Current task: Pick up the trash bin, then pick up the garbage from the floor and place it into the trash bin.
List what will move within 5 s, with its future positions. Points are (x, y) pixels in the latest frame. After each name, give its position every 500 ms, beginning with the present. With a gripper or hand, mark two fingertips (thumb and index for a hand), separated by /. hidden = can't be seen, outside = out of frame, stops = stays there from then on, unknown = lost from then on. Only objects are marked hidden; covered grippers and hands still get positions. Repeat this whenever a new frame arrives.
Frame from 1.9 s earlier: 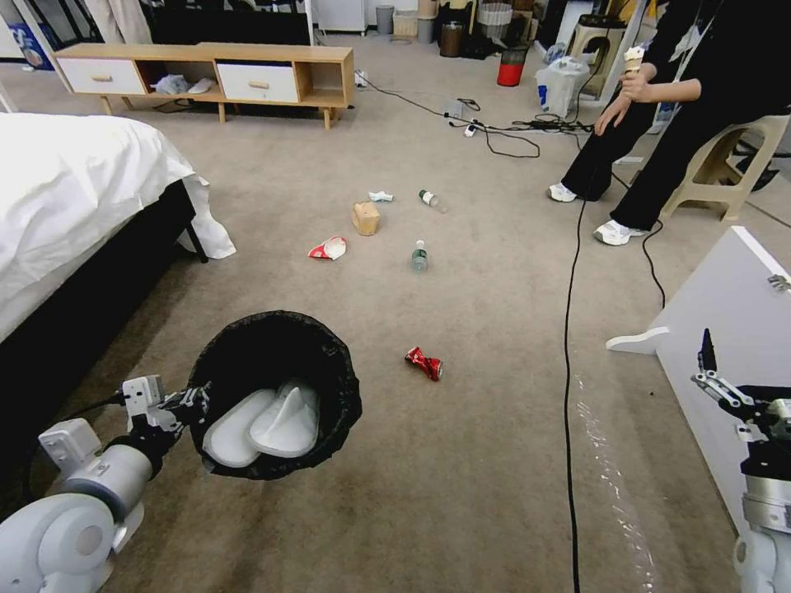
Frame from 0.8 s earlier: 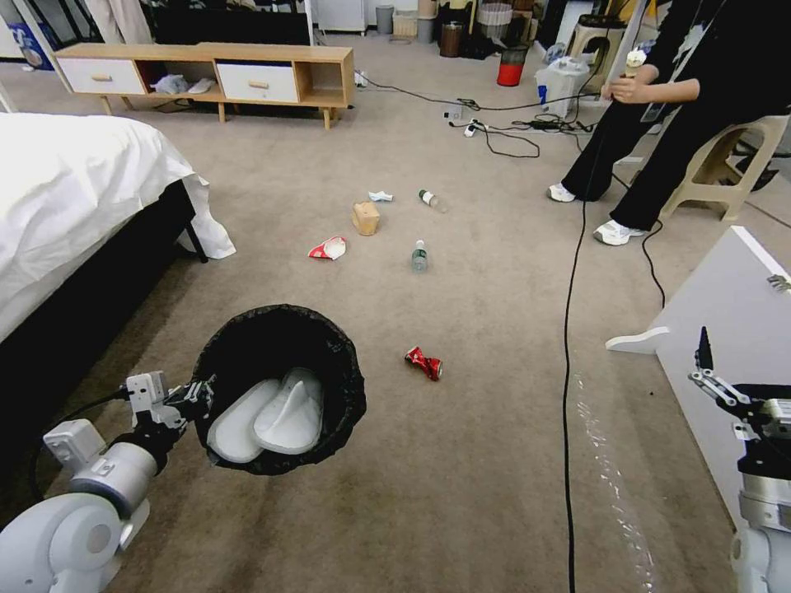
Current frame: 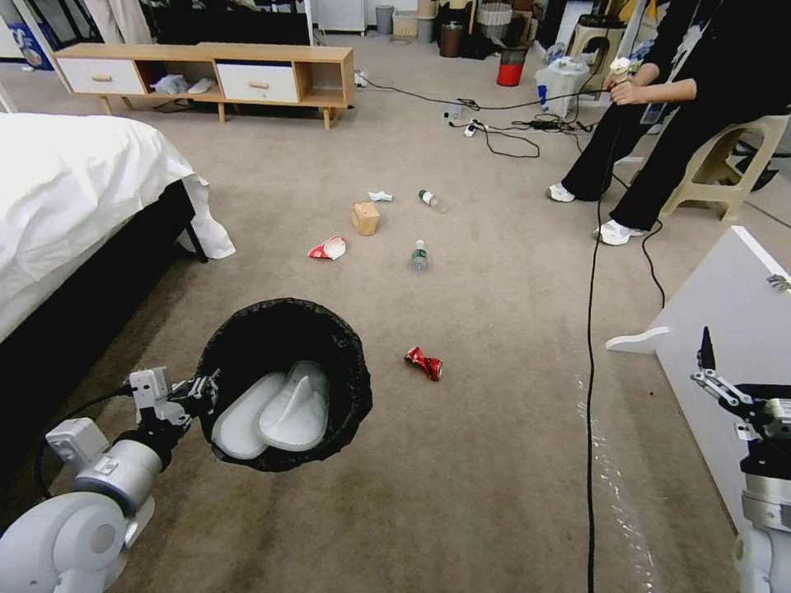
crushed red soda can: (424, 363) (424, 363) (424, 363) (424, 370) (426, 384) (427, 401) (430, 419) (432, 439) (435, 462) (438, 488) (441, 513)
human hand on the right: (613, 85)/(611, 94) (609, 88)/(607, 96) (611, 121)/(610, 131) (615, 135)/(615, 145) (637, 136)/(637, 147) (656, 132)/(656, 142) (662, 140)/(661, 150) (669, 147)/(668, 157) (680, 155)/(678, 164) (692, 162)/(689, 172) (702, 170)/(701, 180)

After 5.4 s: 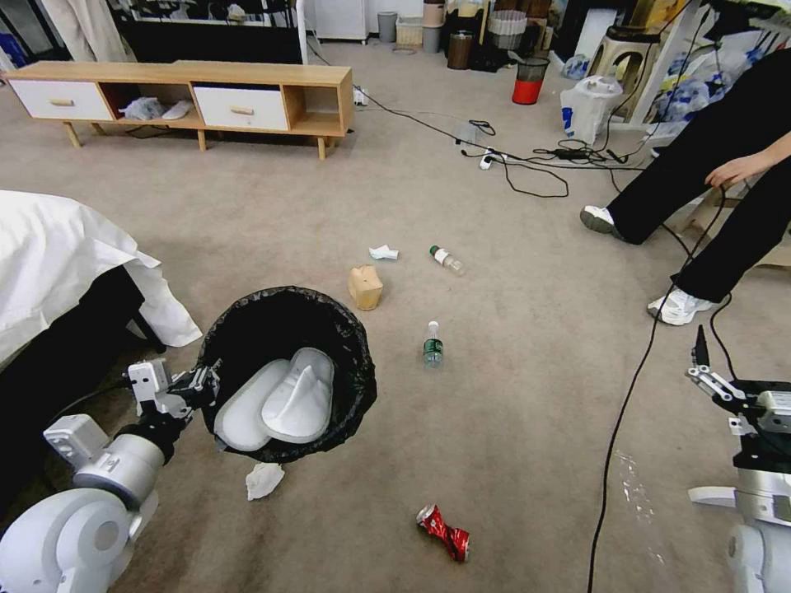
black lined trash bin: (287, 374) (285, 371) (284, 369) (284, 374) (288, 378) (289, 381) (290, 384) stops
human hand on the right: (709, 177)/(709, 187) (707, 177)/(708, 187) (705, 178)/(707, 187) (704, 179)/(705, 187) (703, 179)/(704, 188) (703, 172)/(706, 180) (705, 165)/(708, 173) (707, 160)/(709, 168) (720, 148)/(721, 157) (747, 126)/(748, 136) (748, 120)/(750, 129)
robot's left gripper: (222, 350)/(224, 350) (221, 343)/(223, 343) (221, 347)/(223, 347) (222, 352)/(224, 352) (227, 357)/(229, 357) (229, 361)/(231, 361) stops
robot's right gripper: outside/(705, 331) (744, 329)/(661, 332) (611, 387)/(557, 405) (542, 421)/(511, 467) (526, 448)/(507, 499) (500, 465)/(485, 517) (484, 472)/(469, 524) (471, 479)/(457, 529) (456, 489)/(444, 539) (446, 495)/(435, 545) (437, 498)/(424, 548)

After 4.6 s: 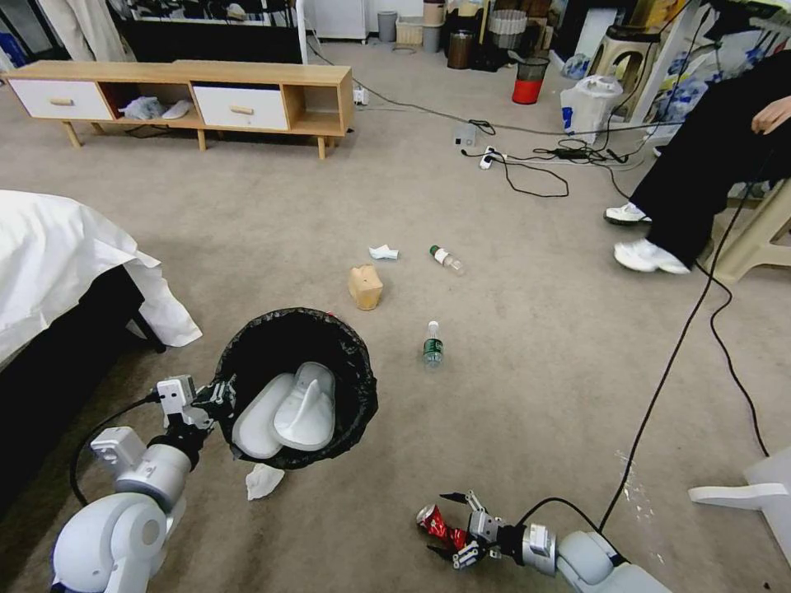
black lined trash bin: (297, 388) (294, 387) (295, 387) (295, 386) (295, 386) (294, 384) (298, 384) (335, 399) (379, 406) (422, 406) (469, 403)
crushed red soda can: (444, 532) (444, 530) (449, 526) (449, 527) (450, 527) (466, 500) (486, 445) (503, 389) (510, 364) (510, 360) (505, 369)
human hand on the right: (754, 121)/(755, 131) (746, 120)/(749, 129) (730, 115)/(734, 125) (725, 109)/(728, 120) (719, 104)/(722, 115) (719, 100)/(722, 112) (698, 113)/(700, 124) (675, 115)/(677, 126) (667, 122)/(670, 133) (669, 132)/(673, 146) (664, 130)/(667, 141)
robot's left gripper: (235, 366)/(237, 366) (234, 365)/(235, 365) (234, 365)/(236, 365) (234, 365)/(236, 365) (233, 365)/(235, 365) (232, 363)/(234, 363) (235, 362)/(237, 361) (270, 369)/(272, 369) (323, 384)/(325, 384) (358, 377)/(359, 377) (411, 370)/(413, 370)
robot's right gripper: (444, 496)/(432, 546) (438, 500)/(425, 549) (447, 505)/(434, 553) (446, 512)/(436, 548) (444, 523)/(441, 536) (460, 488)/(457, 499) (479, 438)/(474, 449) (488, 374)/(481, 385) (505, 330)/(496, 342) (498, 333)/(489, 347) (491, 350)/(483, 363)

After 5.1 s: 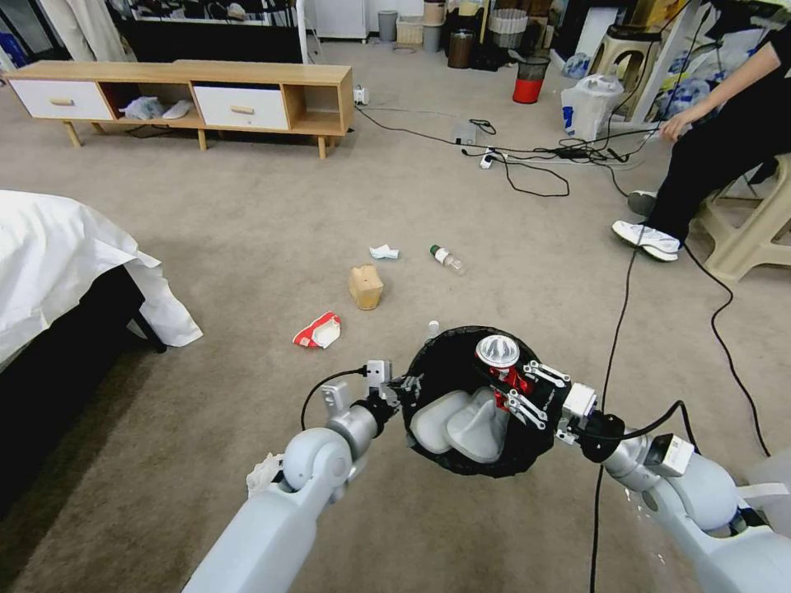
black lined trash bin: (478, 402) (493, 400) (481, 403) (461, 389) (440, 375) (411, 354) (395, 344) stops
crushed red soda can: (504, 372) (503, 377) (508, 402) (487, 386) (466, 371) (437, 349) (420, 338) stops
human hand on the right: (662, 129)/(665, 140) (667, 135)/(670, 146) (675, 140)/(677, 152) (698, 106)/(702, 117) (722, 73)/(727, 81) (713, 72)/(717, 80) (706, 73)/(709, 82) (704, 75)/(707, 84) (705, 77)/(709, 86) (708, 79)/(712, 88) (714, 81)/(717, 90)
robot's left gripper: (422, 369)/(424, 369) (438, 368)/(439, 368) (428, 369)/(430, 369) (419, 366)/(420, 366) (388, 349)/(390, 349) (345, 321)/(347, 321) (332, 315)/(334, 315) stops
robot's right gripper: (491, 353)/(483, 367) (490, 360)/(481, 374) (517, 341)/(483, 378) (528, 323)/(485, 367) (563, 282)/(510, 326) (642, 276)/(577, 292) (637, 304)/(577, 316) (632, 309)/(573, 321) (626, 311)/(567, 325) stops

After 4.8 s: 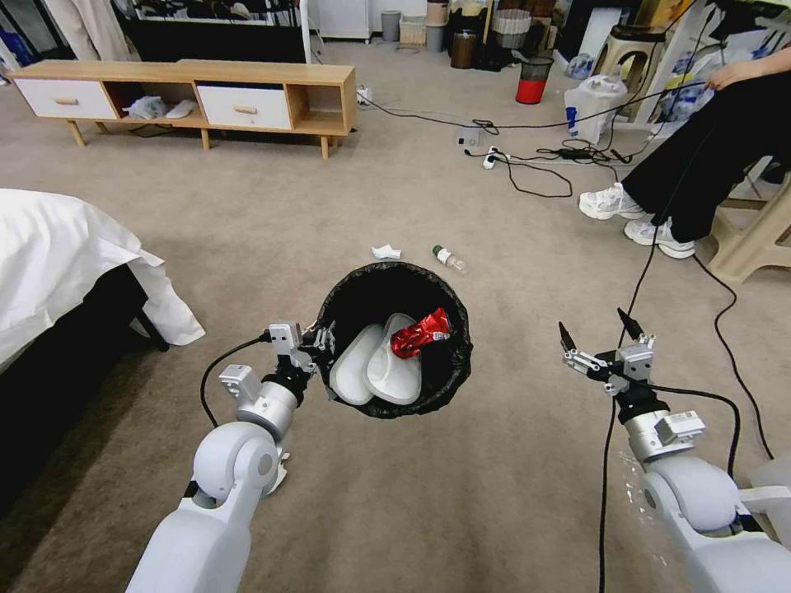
black lined trash bin: (394, 340) (393, 339) (392, 338) (392, 338) (392, 337) (390, 336) (390, 335) (390, 336) (389, 342) (387, 347) (380, 348)
human hand on the right: (709, 80)/(713, 89) (720, 82)/(723, 91) (730, 83)/(734, 93) (740, 86)/(744, 94) (755, 89)/(758, 98) outside outside outside outside outside outside
robot's left gripper: (334, 313)/(336, 313) (333, 313)/(335, 313) (332, 312)/(334, 312) (332, 312)/(334, 312) (331, 311)/(333, 311) (330, 310)/(331, 310) (330, 310)/(332, 310) (331, 310)/(333, 310) (334, 312)/(336, 312) (328, 318)/(330, 318) (312, 320)/(314, 320)
robot's right gripper: (622, 312)/(564, 325) (620, 312)/(562, 325) (617, 313)/(559, 326) (615, 313)/(557, 327) (614, 314)/(557, 327) (610, 314)/(554, 327) (609, 313)/(553, 326) (610, 313)/(553, 326) (609, 313)/(553, 327) (604, 314)/(549, 327) (602, 314)/(547, 327)

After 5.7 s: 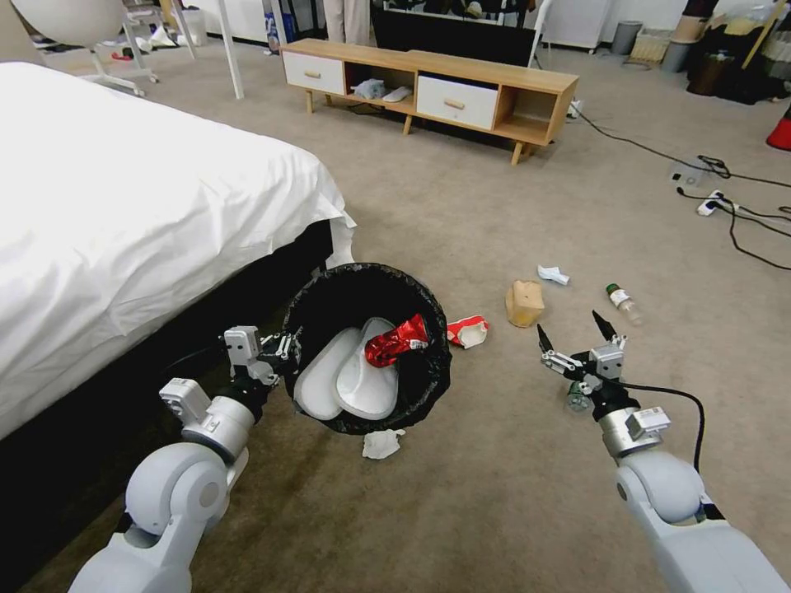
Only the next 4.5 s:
black lined trash bin: (367, 348) (368, 346) (368, 345) (370, 345) (361, 349) (352, 353) (343, 354) (337, 356) (338, 371) (339, 382)
crushed red soda can: (397, 341) (398, 338) (398, 337) (399, 337) (392, 342) (384, 346) (375, 346) (369, 350) (371, 365) (373, 377)
robot's left gripper: (303, 317)/(305, 317) (304, 315)/(306, 315) (305, 314)/(306, 314) (305, 315)/(307, 315) (304, 321)/(305, 321) (295, 329)/(297, 329) (279, 323)/(281, 323) (266, 325)/(267, 325) (274, 343)/(276, 342) (273, 343)/(275, 343)
robot's right gripper: (596, 314)/(542, 327) (593, 316)/(539, 329) (590, 316)/(537, 329) (589, 316)/(536, 329) (589, 318)/(536, 330) (590, 320)/(537, 332) (588, 321)/(535, 333) (585, 322)/(533, 335) (550, 339)/(505, 356) (484, 386)/(447, 410)

